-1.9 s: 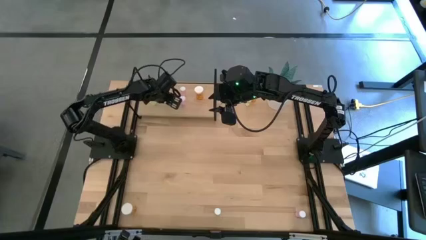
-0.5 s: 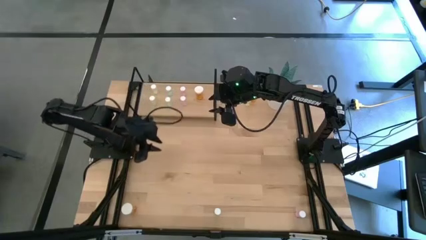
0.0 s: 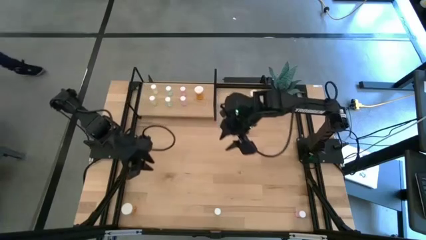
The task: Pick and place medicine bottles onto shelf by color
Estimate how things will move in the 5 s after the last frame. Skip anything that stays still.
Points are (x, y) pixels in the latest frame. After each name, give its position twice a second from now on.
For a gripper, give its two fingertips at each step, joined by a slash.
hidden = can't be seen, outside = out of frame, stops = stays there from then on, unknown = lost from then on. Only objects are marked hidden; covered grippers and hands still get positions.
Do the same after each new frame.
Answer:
robot's left gripper: (154, 164)/(153, 170) (148, 187)/(148, 194) (131, 199)/(130, 206) (125, 205)/(123, 213) (129, 204)/(127, 212) (129, 202)/(127, 210) (132, 200)/(131, 208) (131, 199)/(129, 212) (129, 199)/(127, 217) (130, 198)/(129, 215) (132, 200)/(131, 217)
robot's right gripper: (226, 149)/(220, 139) (238, 168)/(230, 157) (237, 172)/(229, 161) (232, 172)/(223, 161) stops

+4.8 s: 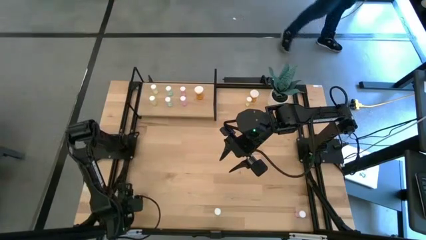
orange pill bottle with white cap: hidden hidden hidden hidden (164, 174) (182, 156) (198, 144) hidden hidden hidden hidden
robot's left gripper: (132, 199)/(131, 216) (131, 201)/(130, 215) (132, 203)/(132, 212) (139, 192)/(140, 200) (162, 170)/(163, 178) (178, 149)/(179, 156) (199, 141)/(199, 148) (204, 143)/(205, 150) (208, 145)/(209, 152) stops
robot's right gripper: (230, 172)/(221, 161) (230, 172)/(221, 161) (230, 172)/(221, 161) (230, 172)/(221, 161) (230, 172)/(221, 161) (229, 172)/(221, 161) (239, 161)/(233, 149) (255, 144)/(255, 132) (259, 142)/(259, 130) (258, 143)/(257, 130) (253, 143)/(252, 130)

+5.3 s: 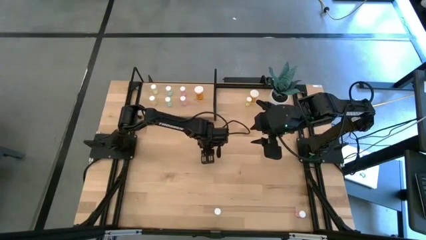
robot's left gripper: (209, 146)/(210, 152) (209, 148)/(209, 155) (208, 144)/(210, 156) (208, 138)/(210, 152) (194, 135)/(199, 150) (178, 136)/(185, 150) (172, 133)/(179, 148) (202, 136)/(202, 152) (206, 138)/(205, 152) (188, 130)/(189, 145) (182, 126)/(183, 141)
robot's right gripper: (251, 143)/(251, 130) (251, 143)/(250, 130) (251, 143)/(250, 130) (250, 143)/(250, 130) (250, 143)/(250, 130) (244, 142)/(243, 130) (233, 147)/(231, 134) (245, 140)/(242, 126) (245, 142)/(243, 128) (224, 148)/(223, 135) (213, 152)/(210, 140)

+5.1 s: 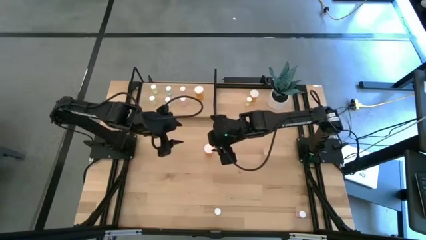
orange pill bottle with white cap: (209, 150) (209, 150) (209, 150) (209, 150) (209, 150) (209, 150) (209, 150) hidden hidden (198, 119) (198, 105)
robot's right gripper: (212, 150)/(210, 138) (210, 157)/(208, 146) (209, 156)/(207, 146) (208, 156)/(206, 142) (210, 158)/(208, 144) (209, 157)/(208, 143) (208, 157)/(207, 143) (208, 155)/(207, 146) (206, 153)/(206, 144) (195, 131)/(197, 122) (196, 105)/(198, 96)

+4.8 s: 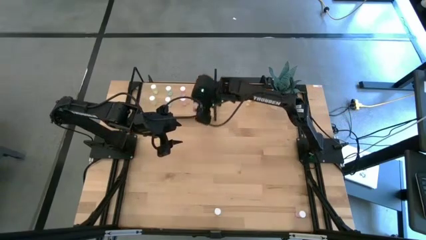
robot's right gripper: (196, 111)/(198, 102) (195, 104)/(197, 96) (195, 106)/(196, 98) (196, 109)/(197, 101) (198, 110)/(198, 102) (198, 109)/(199, 99) (196, 105)/(197, 95) (198, 119)/(197, 109) (199, 122)/(199, 113) (199, 120)/(199, 110) (199, 115)/(199, 105)

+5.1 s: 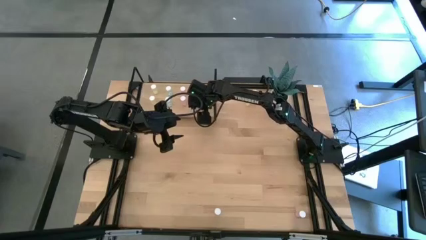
robot's left gripper: (180, 120)/(183, 135) (180, 120)/(183, 135) (180, 120)/(183, 135) (180, 120)/(183, 135) (180, 120)/(183, 135) (180, 120)/(183, 135) (183, 137)/(182, 152) (202, 169)/(197, 186) (211, 193)/(204, 209) (219, 205)/(212, 221) (219, 206)/(213, 221)
robot's right gripper: (199, 115)/(199, 105) (197, 114)/(197, 105) (199, 116)/(200, 106) (200, 116)/(200, 106) (199, 117)/(199, 106) (211, 107)/(212, 95) (240, 132)/(238, 118) (258, 160)/(252, 144) (266, 176)/(259, 160) stops

